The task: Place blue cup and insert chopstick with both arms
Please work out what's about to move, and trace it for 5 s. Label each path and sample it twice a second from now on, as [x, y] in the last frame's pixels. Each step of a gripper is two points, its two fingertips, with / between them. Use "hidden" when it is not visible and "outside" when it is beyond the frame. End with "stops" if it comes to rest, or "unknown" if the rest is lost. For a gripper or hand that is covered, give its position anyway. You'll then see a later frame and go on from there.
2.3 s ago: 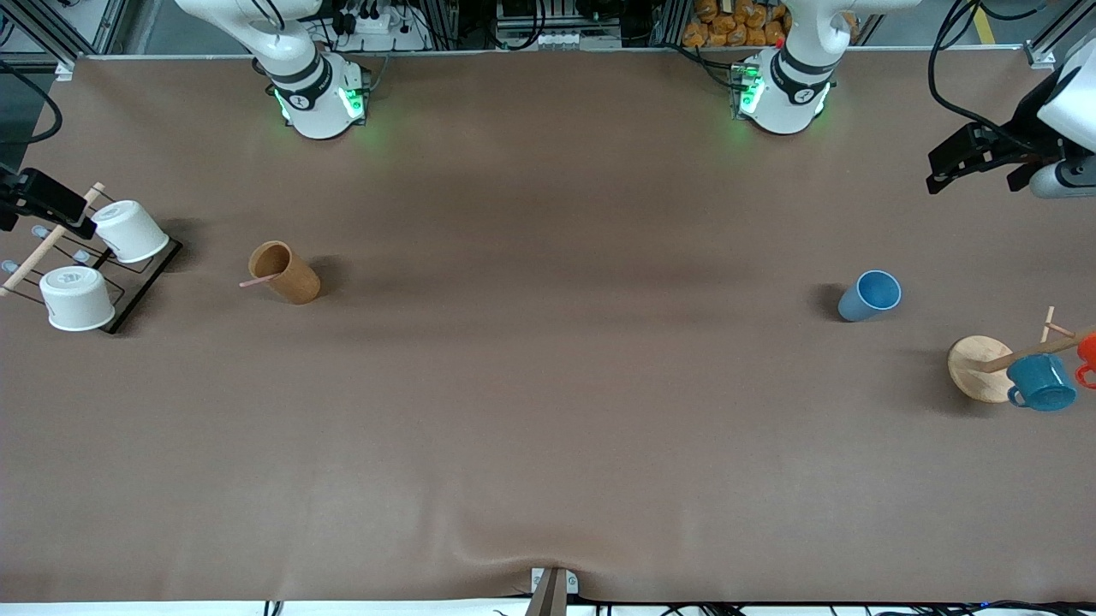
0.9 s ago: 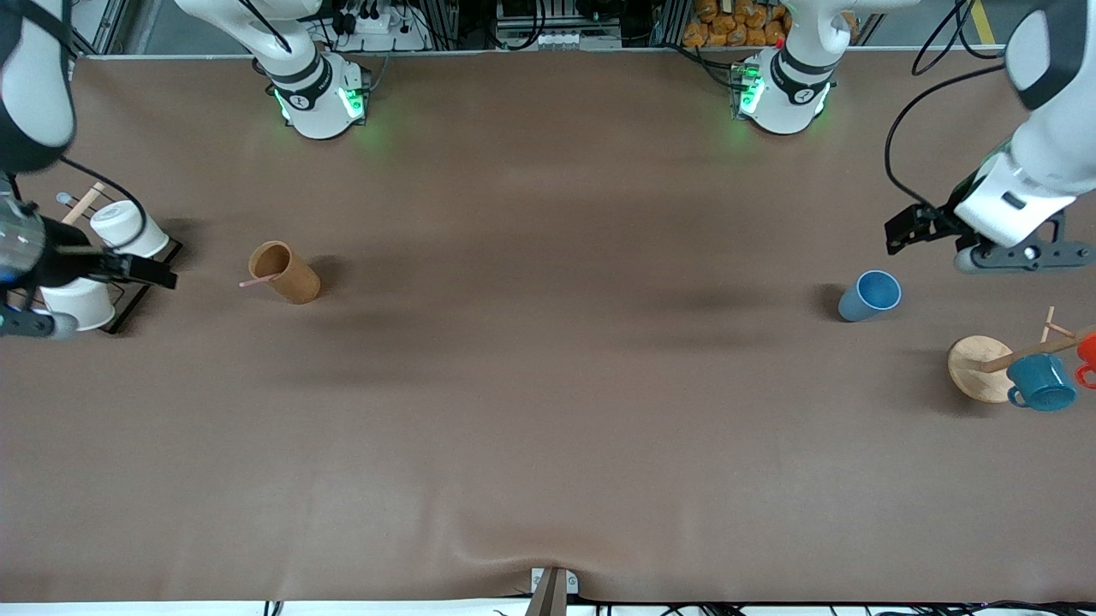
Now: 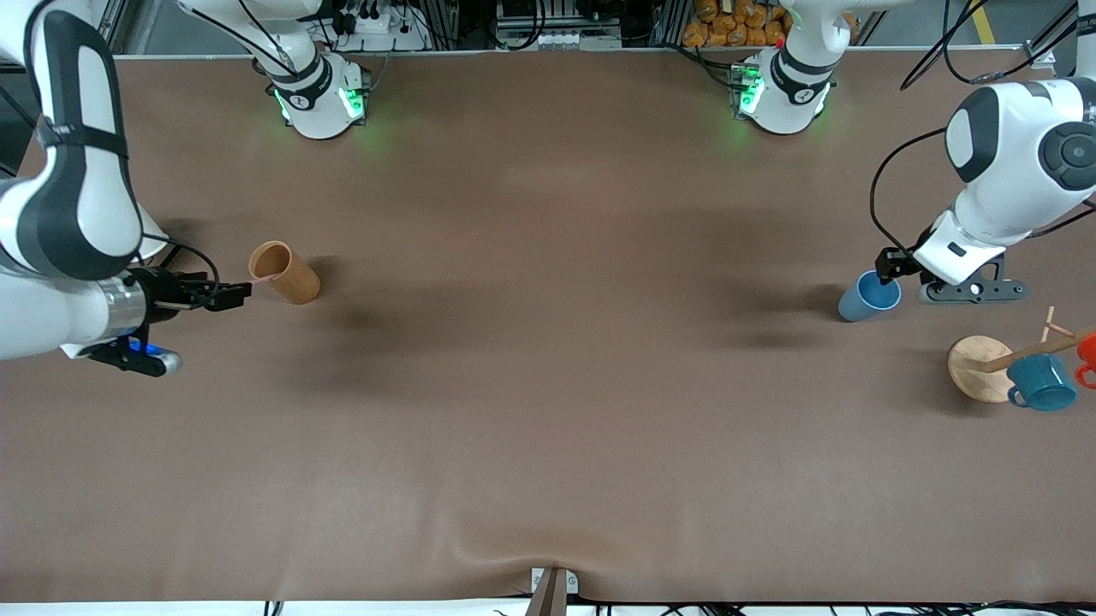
pink chopstick: [271, 279] [271, 279] [271, 279] [271, 279] [271, 272] [271, 265] [258, 260] [231, 257] [261, 262] [283, 262] [288, 261]
robot's left gripper: [884, 282]/[922, 281] [883, 292]/[907, 292] [877, 296]/[896, 296] [878, 298]/[897, 298] stops
robot's right gripper: [208, 278]/[248, 288] [229, 279]/[256, 286] [235, 282]/[254, 287] [239, 284]/[250, 286] [242, 282]/[247, 283] [241, 270]/[245, 271] [213, 250]/[219, 251] [189, 243]/[195, 243] [231, 249]/[237, 250] [244, 247]/[249, 248] [246, 248]/[252, 249]

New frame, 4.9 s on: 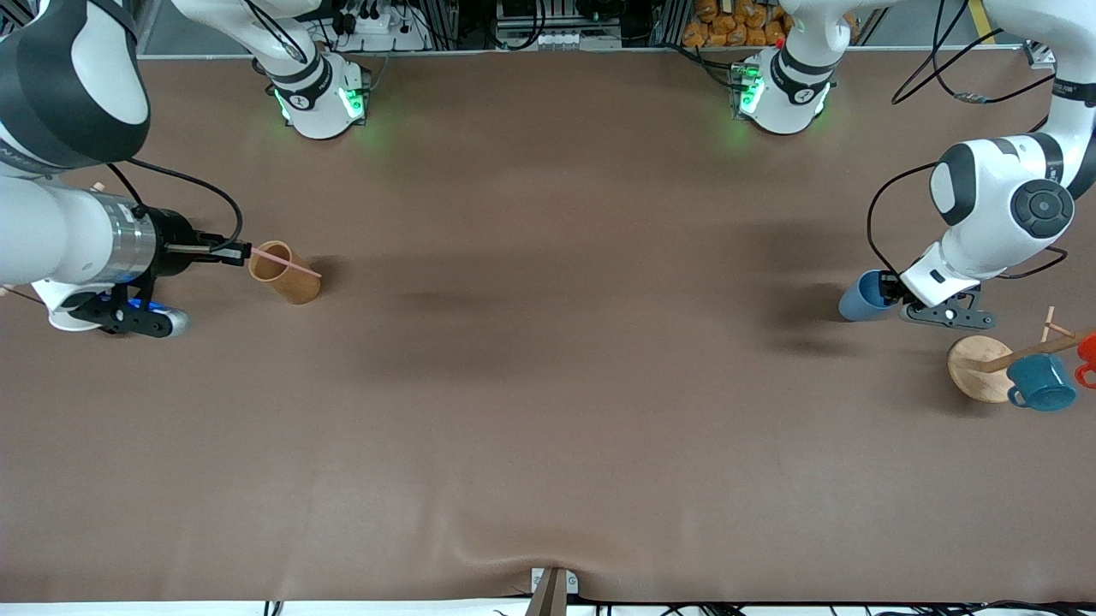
blue cup: [870, 296] [870, 300] [837, 302] [718, 291] [606, 276] [582, 278] [557, 280] [541, 281] stops
pink chopstick: [284, 262] [295, 259] [300, 258] [304, 258] [317, 254] [336, 253] [356, 251] [399, 252] [476, 258] [518, 268] [530, 278]
robot's left gripper: [886, 302]/[904, 304] [887, 303]/[892, 304] [878, 318]/[880, 319] [738, 297]/[741, 298] [608, 279]/[610, 279] [560, 277]/[563, 277] [543, 287]/[572, 282] [586, 331]/[636, 316] [689, 343]/[744, 327] [776, 313]/[840, 298] [845, 271]/[915, 262]
robot's right gripper: [243, 248]/[249, 249] [250, 247]/[255, 249] [258, 246]/[263, 247] [258, 246]/[264, 247] [268, 244]/[273, 246] [273, 243]/[278, 245] [296, 239]/[300, 241] [365, 241]/[369, 244] [462, 244]/[465, 247] [490, 254]/[494, 258] [520, 249]/[531, 261]

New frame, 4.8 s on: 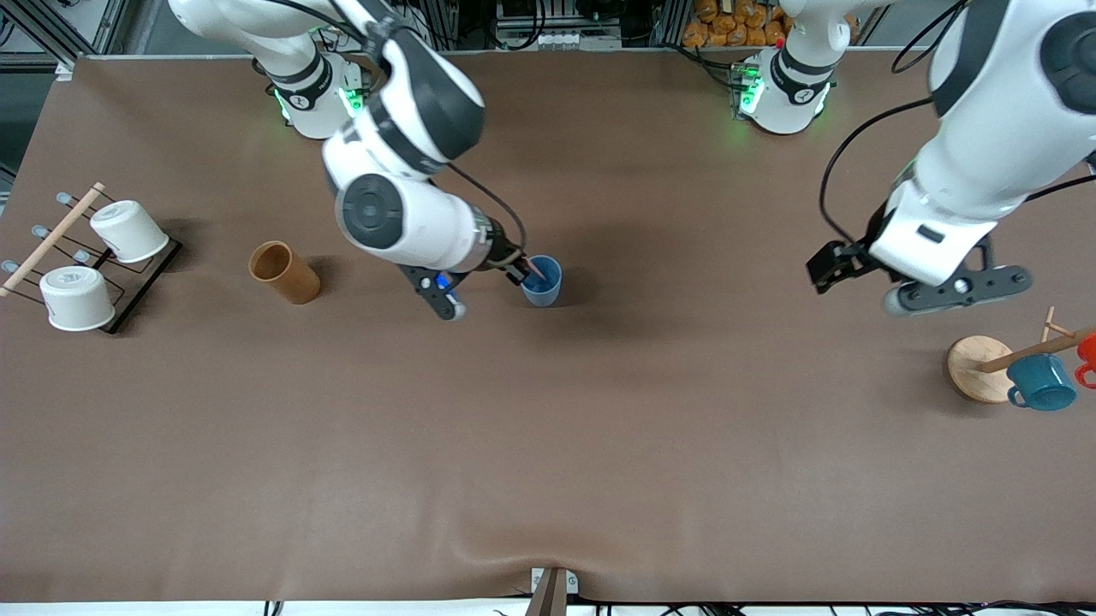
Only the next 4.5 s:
robot's left gripper: [821, 287]/[888, 275] [889, 254]/[961, 248] [935, 225]/[1007, 219] [927, 206]/[998, 201] stops
robot's right gripper: [517, 253]/[521, 257] [488, 239]/[512, 270] [356, 227]/[391, 277] [237, 254]/[285, 290] [122, 275]/[179, 290] [86, 272]/[144, 278] [98, 232]/[156, 233] [74, 231]/[140, 231] [56, 213]/[127, 211] [46, 209]/[117, 208]

